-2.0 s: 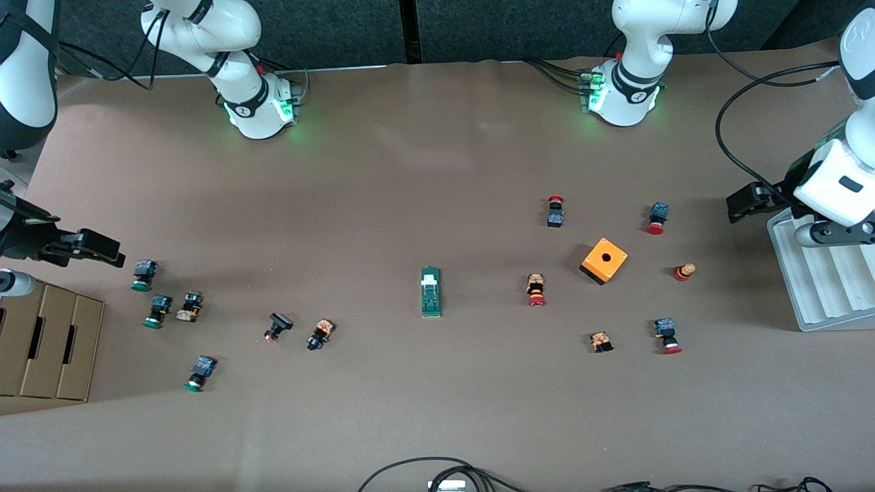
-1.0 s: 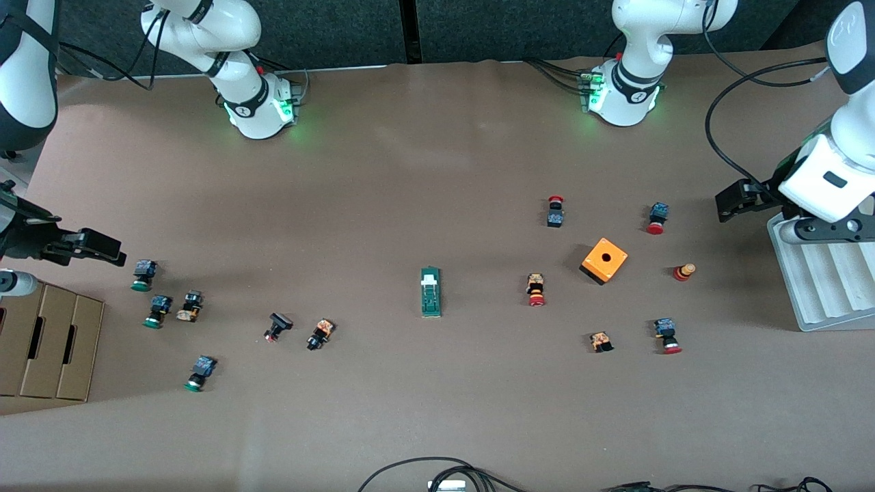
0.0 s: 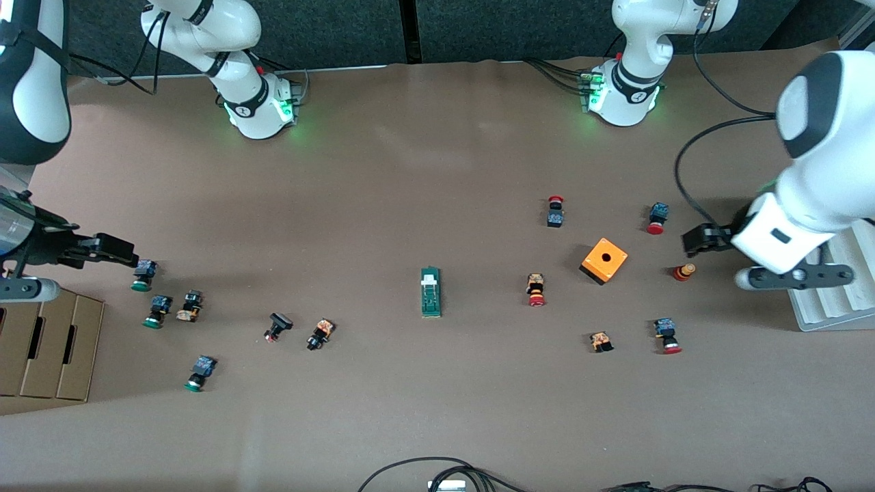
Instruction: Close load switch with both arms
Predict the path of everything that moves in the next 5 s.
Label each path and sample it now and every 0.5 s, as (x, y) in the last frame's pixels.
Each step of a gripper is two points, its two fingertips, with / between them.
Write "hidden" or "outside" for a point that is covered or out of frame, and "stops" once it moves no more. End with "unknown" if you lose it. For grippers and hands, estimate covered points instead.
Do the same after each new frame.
robot's left gripper: (691, 253)/(745, 251) (601, 261)/(653, 259) (535, 273)/(582, 270) (479, 284)/(522, 277) (440, 283)/(479, 272) (411, 265)/(450, 256) (410, 273)/(447, 266) (407, 279)/(442, 275) (410, 280)/(444, 276) stops
robot's right gripper: (84, 263)/(134, 263) (95, 267)/(144, 266) (133, 279)/(177, 276) (149, 290)/(191, 274) (152, 291)/(193, 274) (156, 291)/(197, 273) (158, 291)/(199, 273) (157, 291)/(198, 273) (156, 291)/(197, 274) (174, 294)/(213, 273) (218, 310)/(253, 284)

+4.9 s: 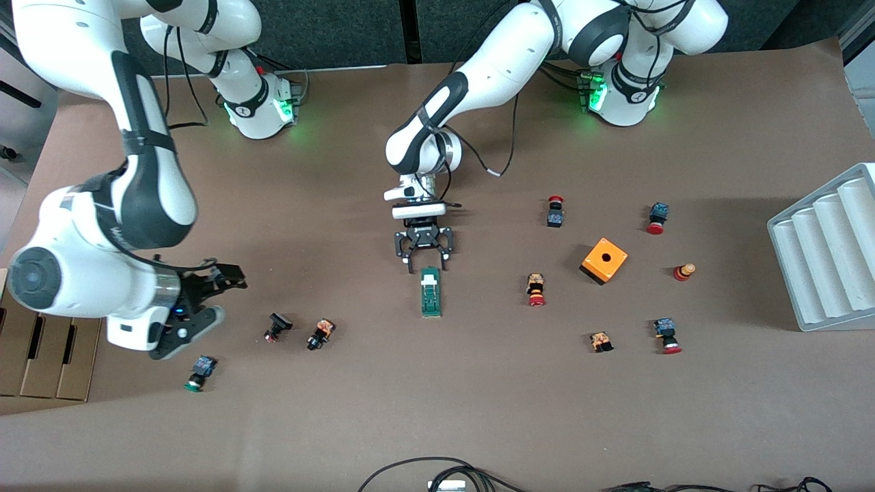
robot's right gripper: (207, 310)/(243, 285) (241, 311)/(274, 283) (308, 317)/(334, 285) (350, 315)/(369, 280) (376, 311)/(389, 276) (397, 308)/(406, 273) (409, 307)/(416, 273) (428, 295)/(433, 261) (429, 297)/(432, 263) (429, 301)/(431, 268) (430, 306)/(433, 274)

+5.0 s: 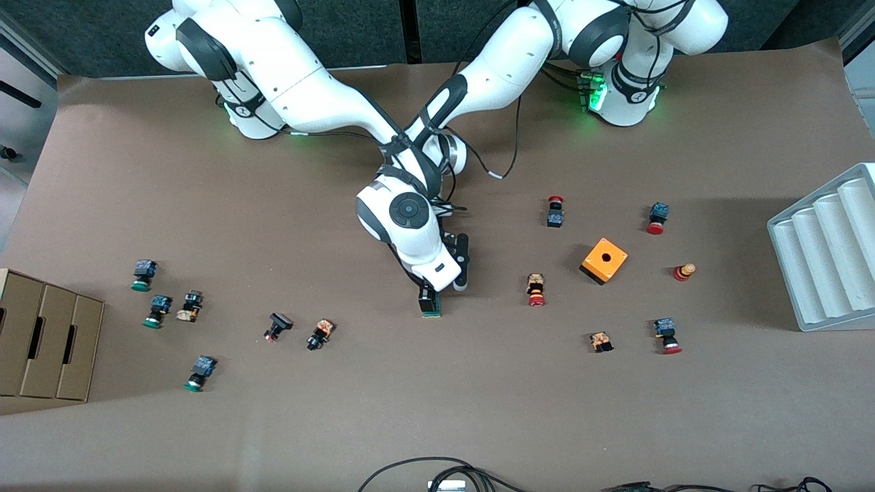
robot's right gripper: (430, 306)/(433, 274) (429, 307)/(431, 276) (429, 306)/(430, 279) (427, 307)/(428, 283) (427, 309)/(428, 284) (425, 312)/(426, 288) stops

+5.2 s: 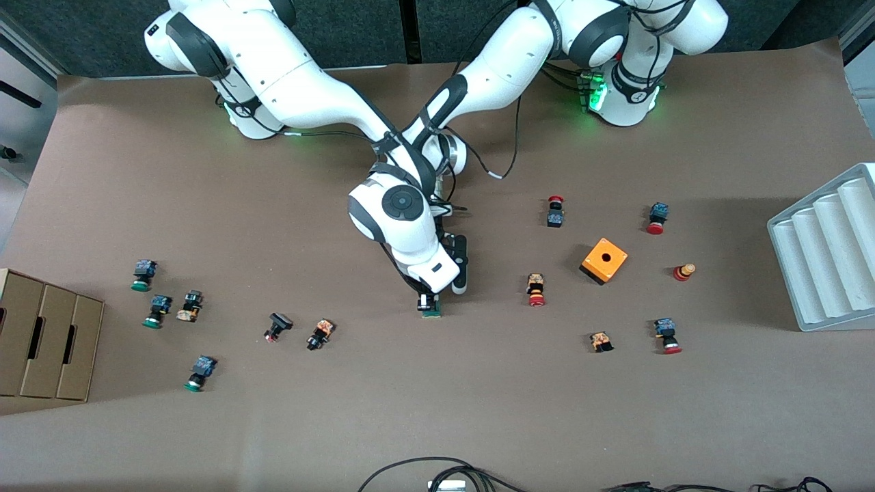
robot's right gripper: (431, 308)/(431, 295) (432, 309)/(433, 296) (432, 311)/(433, 298) (432, 313)/(434, 300) (431, 316)/(433, 302) (433, 319)/(434, 306) (433, 321)/(434, 308) (433, 321)/(434, 308) (434, 323)/(435, 309) (422, 338)/(428, 304) (379, 332)/(395, 293)

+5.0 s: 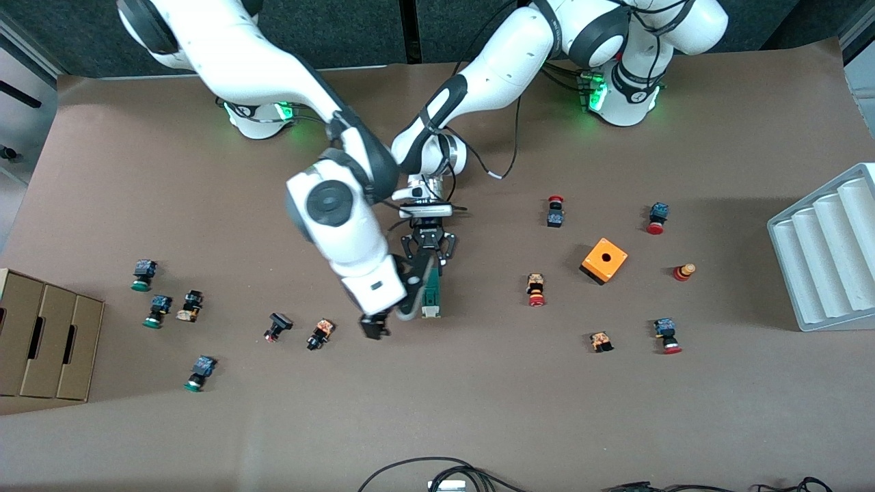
robot's left gripper: (422, 279)/(439, 278) (422, 279)/(439, 278) (422, 279)/(439, 278) (422, 279)/(439, 278) (421, 279)/(439, 278) (408, 275)/(442, 272) (409, 264)/(442, 258) (422, 246)/(449, 245) (444, 237)/(470, 249) (497, 235)/(534, 257) (589, 251)/(641, 266)
robot's right gripper: (383, 333)/(398, 294) (307, 334)/(333, 296) (250, 336)/(280, 302) (213, 327)/(250, 303) (139, 306)/(182, 289) (99, 275)/(148, 263) (73, 265)/(124, 256) (79, 264)/(130, 254) (73, 263)/(124, 254) (78, 264)/(127, 264) (73, 251)/(122, 251)

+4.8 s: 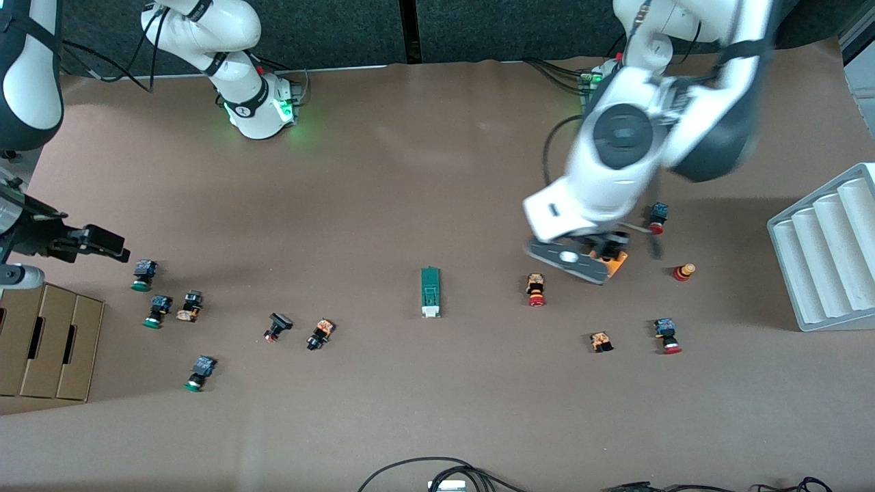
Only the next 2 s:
robot's left gripper: (550, 239)/(596, 257) (667, 263)/(724, 270) (676, 240)/(730, 240) (700, 247)/(752, 243) (703, 260)/(756, 256)

